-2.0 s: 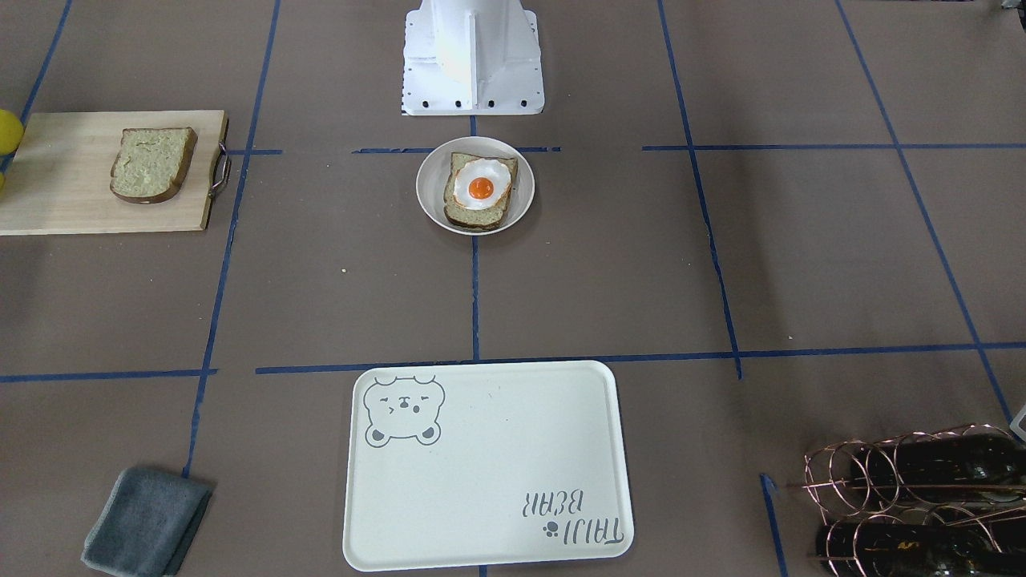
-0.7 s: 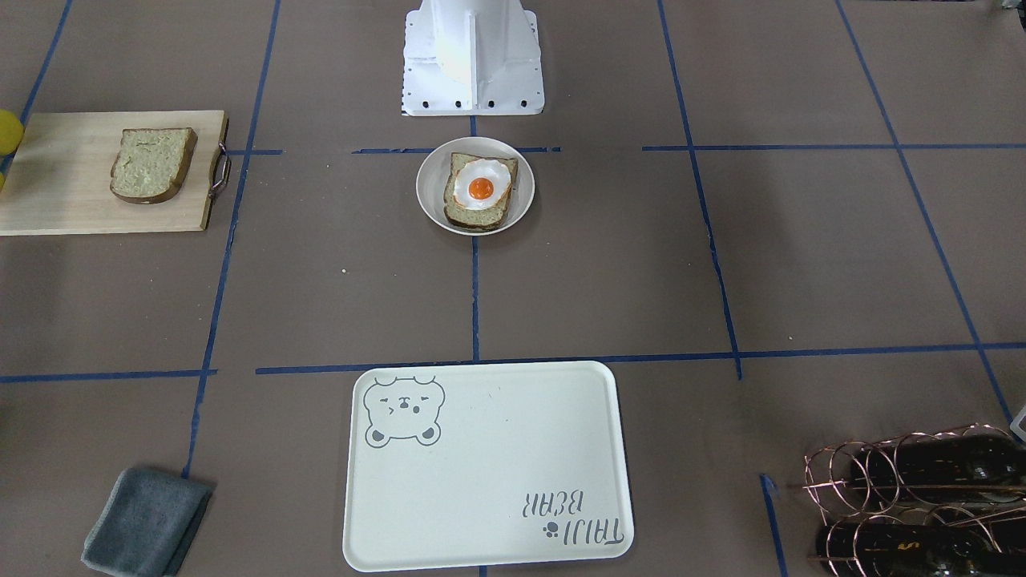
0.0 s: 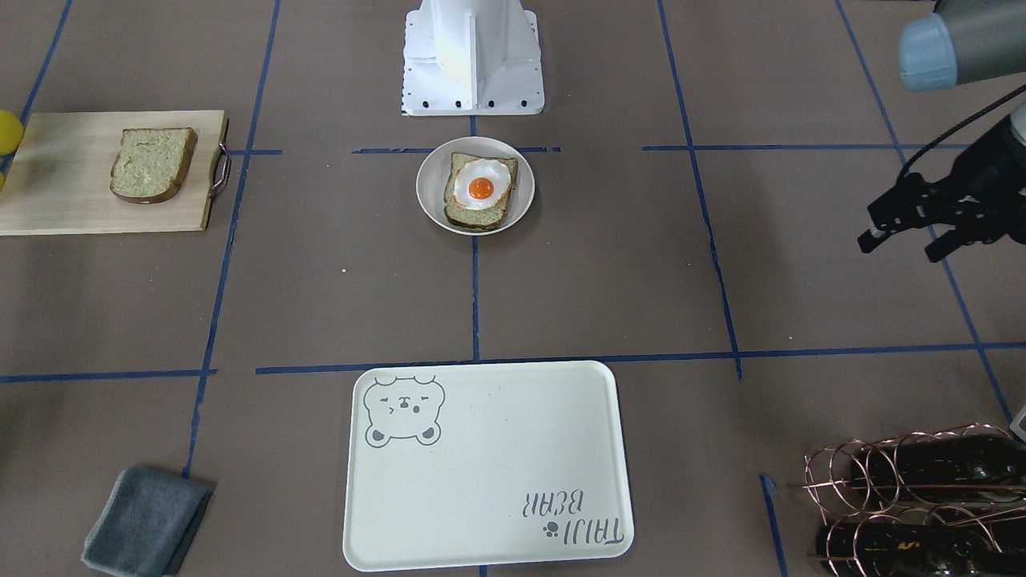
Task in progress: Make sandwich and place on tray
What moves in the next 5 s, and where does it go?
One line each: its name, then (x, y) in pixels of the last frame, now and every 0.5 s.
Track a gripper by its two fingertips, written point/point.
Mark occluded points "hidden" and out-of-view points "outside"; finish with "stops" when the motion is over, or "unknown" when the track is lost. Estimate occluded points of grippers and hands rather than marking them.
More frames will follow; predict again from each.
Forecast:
robot's left gripper: (928, 257)/(866, 248) (777, 243)/(721, 239) (688, 226)/(634, 223) (664, 220)/(610, 218) (658, 219)/(604, 216) stops
robot's right gripper: outside (6, 204)/outside (78, 177)/(24, 179) (127, 174)/(74, 175) (125, 172)/(73, 174) (134, 166)/(86, 171) (132, 165)/(98, 168) (122, 165)/(108, 167) (130, 163)/(106, 166) (134, 161)/(112, 164) (131, 161)/(121, 163)

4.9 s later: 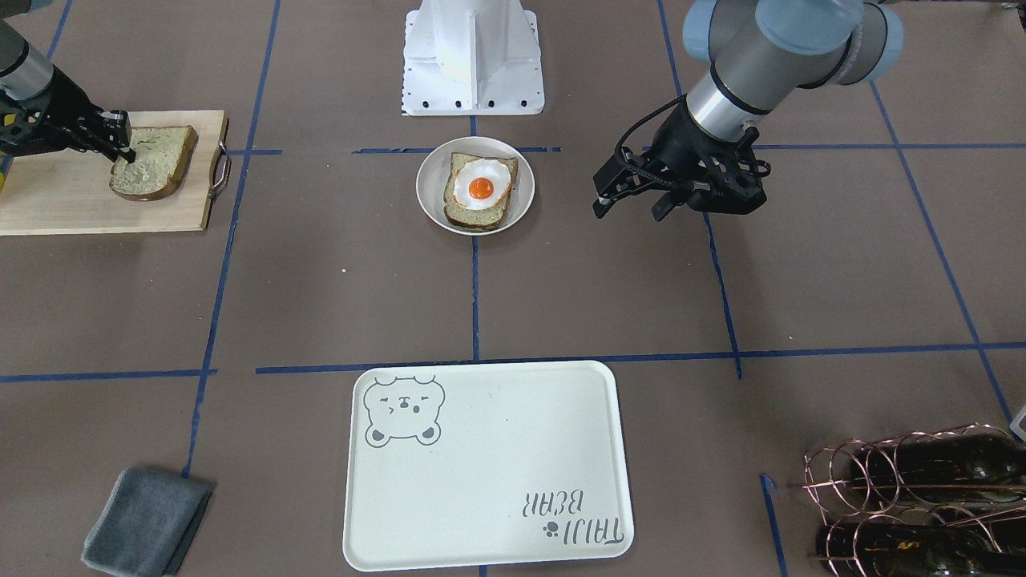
plain bread slice: (154, 162) (160, 160) (182, 152) (264, 156) (345, 161) (420, 172) (471, 181) stops
robot's left gripper: (652, 217)/(598, 214) (652, 217)/(599, 214) (652, 218)/(599, 215) (636, 218)/(583, 215) (617, 213)/(566, 211) (623, 216)/(573, 214) (625, 221)/(576, 218) (616, 217)/(568, 215) (590, 207)/(543, 202) (551, 193)/(523, 190) (542, 189)/(517, 187)
robot's right gripper: (133, 161)/(119, 163) (132, 160)/(127, 160) (151, 145)/(146, 146) (201, 133)/(198, 134) (318, 155)/(314, 156) (428, 160)/(424, 161) (445, 176)/(441, 176) (450, 178)/(446, 179) (461, 173)/(421, 181) (436, 175)/(380, 181) (413, 176)/(355, 179)

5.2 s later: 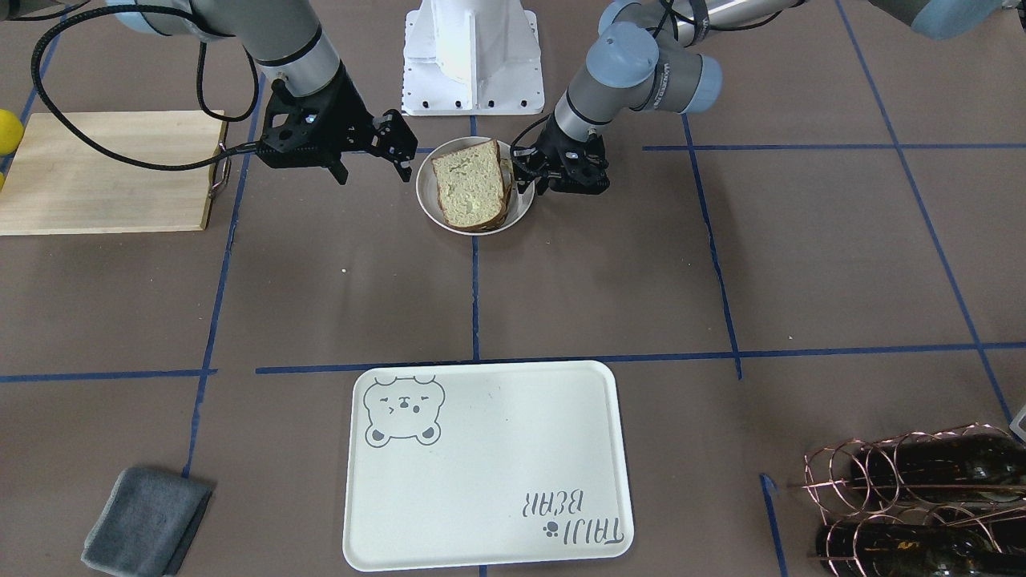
plain bread slice: (470, 186) (458, 189) (452, 203) (461, 256) (485, 367) (497, 432) (498, 449) (499, 467) stops
white round plate: (475, 186) (465, 185) (459, 196) (465, 245) (481, 349) (490, 411) (491, 429) (492, 446) stops
bread slice with fried egg: (479, 191) (468, 191) (461, 201) (466, 248) (479, 351) (486, 412) (487, 429) (487, 446) stops
robot's left gripper: (539, 190)/(518, 189) (524, 185)/(522, 185) (519, 182)/(517, 182) (523, 219)/(521, 219) (525, 306)/(524, 307) (539, 365)/(538, 367) (534, 388)/(533, 389) (540, 388)/(531, 397) (590, 333)/(563, 351) (655, 271)/(621, 283) (783, 258)/(735, 266)
robot's right gripper: (407, 178)/(349, 181) (383, 186)/(322, 189) (319, 191)/(250, 198) (208, 199)/(133, 210) (70, 220)/outside outside outside outside outside outside outside

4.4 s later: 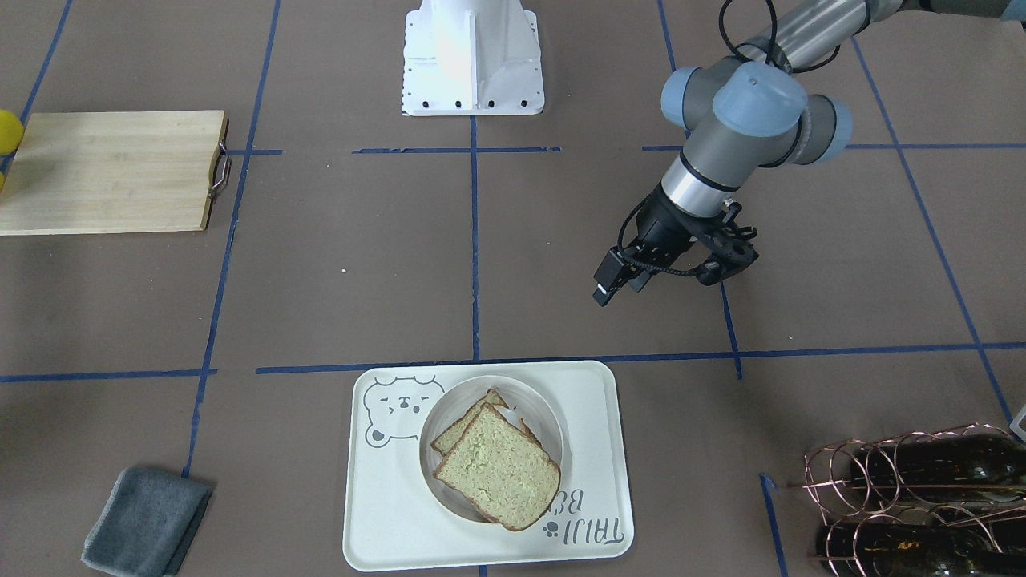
robot's left gripper: (637, 283)/(605, 295) (742, 257)/(696, 265) (906, 255)/(849, 256) outside/(985, 232) outside outside outside stops

